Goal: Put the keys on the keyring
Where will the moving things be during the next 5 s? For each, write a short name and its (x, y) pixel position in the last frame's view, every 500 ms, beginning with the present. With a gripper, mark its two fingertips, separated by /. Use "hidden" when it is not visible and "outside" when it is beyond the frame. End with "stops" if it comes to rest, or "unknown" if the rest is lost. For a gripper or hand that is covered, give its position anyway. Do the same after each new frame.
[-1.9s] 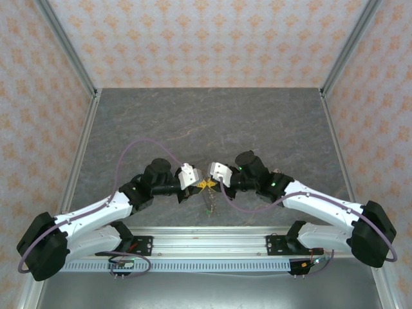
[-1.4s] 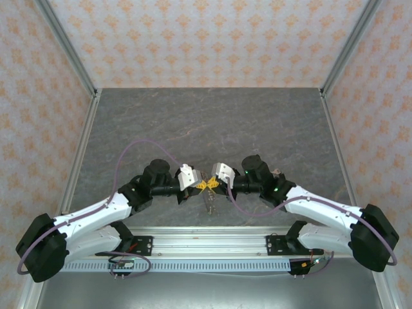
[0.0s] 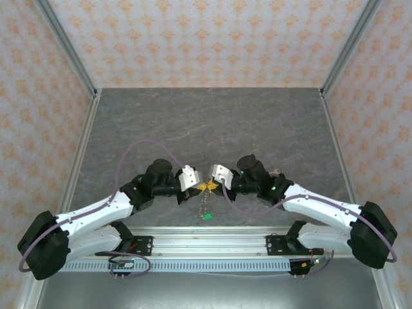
key with green tag: (206, 216) (214, 210) (206, 214) (207, 214) (210, 215) (214, 213) (212, 214) (211, 213) (214, 211) stops
robot's left gripper: (206, 186)/(206, 186) (207, 186)/(207, 186) (208, 183)/(208, 186) (208, 182)/(209, 187) (209, 186)/(209, 186) (208, 186)/(208, 186) (208, 186)/(208, 186) (207, 183)/(208, 187) (206, 182)/(207, 187) (205, 180)/(207, 185) (204, 178)/(206, 184)

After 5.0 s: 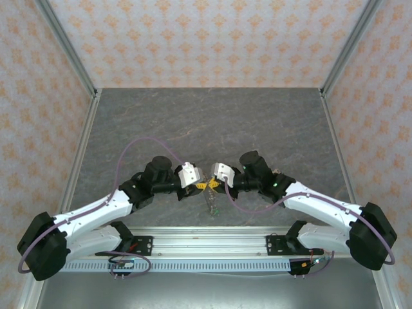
key with green tag: (215, 213) (213, 213) (212, 214) (210, 215) (210, 214) (205, 214) (213, 214) (212, 213) (207, 214) stops
robot's left gripper: (204, 178)/(206, 184) (202, 179)/(204, 186) (204, 182)/(205, 189) (208, 184)/(208, 186) (208, 186)/(208, 186) (210, 185)/(210, 185) (210, 184)/(210, 184) (210, 184)/(210, 184) (210, 184)/(210, 184) stops
robot's right gripper: (210, 184)/(210, 184) (210, 185)/(210, 185) (210, 185)/(210, 185) (210, 185)/(210, 185) (213, 188)/(213, 186) (212, 187)/(212, 187) (217, 187)/(219, 181) (216, 184)/(217, 180) (216, 181)/(218, 177) (214, 182)/(215, 181) (214, 182)/(214, 181)

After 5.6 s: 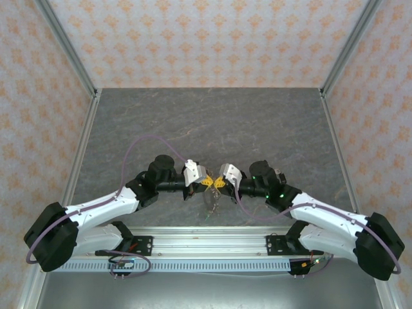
metal keyring plate with small rings: (209, 190) (210, 189) (209, 190) (206, 190) (203, 189) (206, 192) (207, 195) stops
key with green tag: (209, 216) (215, 212) (213, 211) (213, 209) (208, 211) (212, 217) stops
key with yellow tag: (214, 187) (214, 185) (212, 184) (208, 182) (204, 182) (209, 185) (214, 186) (218, 189) (221, 192) stops
robot's left gripper: (213, 182)/(213, 182) (212, 182)/(212, 182) (211, 183)/(211, 183) (205, 180)/(205, 180) (199, 177)/(199, 177) (208, 180)/(208, 180) (215, 186)/(216, 187) (220, 187)/(221, 189) (214, 179)/(215, 181) (164, 165)/(184, 169) (156, 182)/(176, 180)
robot's right gripper: (215, 184)/(215, 183) (216, 181)/(217, 179) (219, 177)/(220, 175) (220, 177)/(221, 175) (222, 177)/(222, 175) (222, 177)/(223, 175) (223, 178)/(225, 175) (227, 177)/(228, 175) (225, 178)/(229, 173) (219, 177)/(225, 174) (213, 173)/(221, 172)

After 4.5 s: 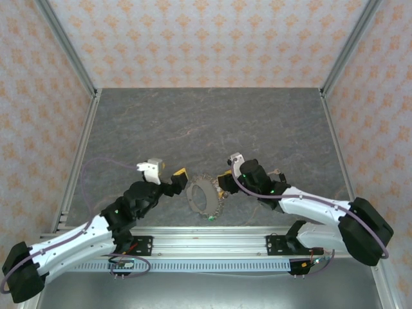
metal keyring plate with small rings: (204, 196) (204, 196) (205, 196) (205, 196) (207, 196) (209, 196) (211, 193) (215, 182) (217, 173) (216, 171) (216, 170)
key with green tag: (211, 218) (211, 218) (211, 218) (211, 218) (212, 218) (213, 218) (214, 217) (212, 210) (207, 198) (207, 195) (207, 192)
key with yellow tag: (221, 192) (221, 192) (221, 192) (221, 192) (224, 194) (226, 196) (227, 195) (232, 187) (233, 182) (231, 179) (230, 179)
robot's left gripper: (165, 165)/(184, 169) (156, 182)/(176, 180) (174, 188)/(194, 186) (186, 192)/(201, 190) (191, 190)/(201, 189) (194, 189)/(203, 188) (195, 188)/(205, 187) (193, 178)/(206, 176) (183, 167)/(196, 162) (181, 166)/(194, 161) (185, 165)/(197, 161)
robot's right gripper: (219, 177)/(225, 174) (213, 173)/(221, 172) (212, 178)/(220, 178) (211, 181)/(218, 181) (214, 183)/(218, 183) (215, 183)/(219, 184) (214, 183)/(215, 184) (222, 169)/(223, 169) (225, 162)/(226, 162) stops

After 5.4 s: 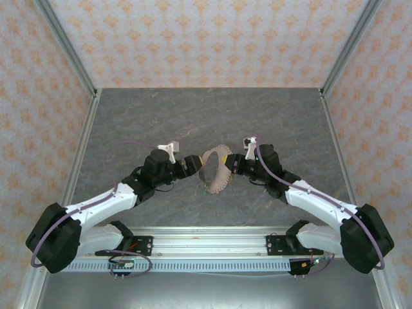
metal keyring plate with small rings: (216, 169) (214, 164) (214, 164) (210, 164) (207, 164) (202, 165) stops
key with green tag: (206, 190) (201, 186) (202, 185) (200, 187) (198, 189) (196, 188) hidden hidden (183, 185) hidden hidden
key with yellow tag: (230, 178) (228, 176) (229, 176) (226, 176) (223, 177) hidden (209, 178) stops
robot's left gripper: (189, 166)/(201, 161) (199, 164)/(208, 161) (207, 159)/(207, 158) (203, 158)/(204, 158) (200, 157)/(200, 157) stops
robot's right gripper: (225, 158)/(226, 159) (223, 154)/(224, 154) (223, 152)/(224, 152) (222, 153)/(223, 153) (226, 152)/(230, 153) (230, 156)/(235, 156) (217, 181)/(221, 175) (213, 180)/(217, 174) (215, 182)/(217, 178) (208, 186)/(209, 183) (208, 182)/(209, 179)

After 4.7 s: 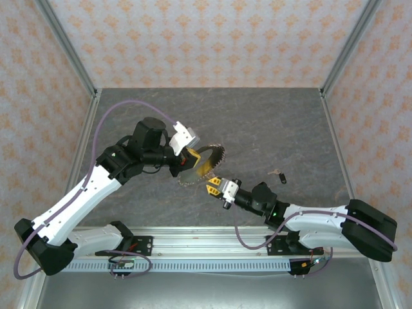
robot's right gripper: (208, 185)/(209, 181) (206, 181)/(208, 178) (207, 178)/(209, 175) (204, 178)/(207, 174) (202, 178)/(205, 173) (204, 176)/(208, 170) (206, 175)/(210, 170) (206, 176)/(208, 173) (204, 178)/(206, 174) (205, 175)/(207, 173) (205, 174)/(206, 172)

